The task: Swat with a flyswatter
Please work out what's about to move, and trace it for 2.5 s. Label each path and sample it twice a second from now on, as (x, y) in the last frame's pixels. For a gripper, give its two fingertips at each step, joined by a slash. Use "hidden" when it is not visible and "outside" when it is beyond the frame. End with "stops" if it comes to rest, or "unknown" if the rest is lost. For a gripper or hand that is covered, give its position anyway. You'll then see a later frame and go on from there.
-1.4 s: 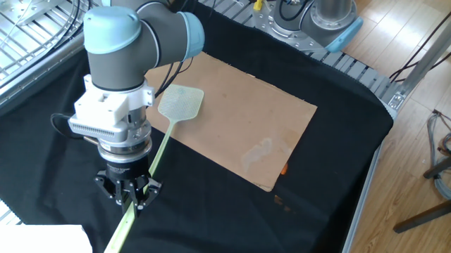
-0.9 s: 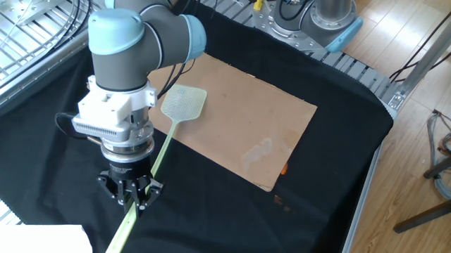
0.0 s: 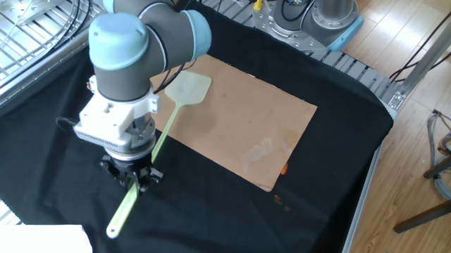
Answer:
green flyswatter: (164, 135) (174, 114) (186, 109) (190, 113) (189, 119) (188, 123)
gripper: (137, 191)/(136, 191) (137, 172)/(136, 172) (140, 167)/(140, 167) (141, 167)/(133, 160) (143, 171)/(129, 161) (144, 158)/(133, 151)

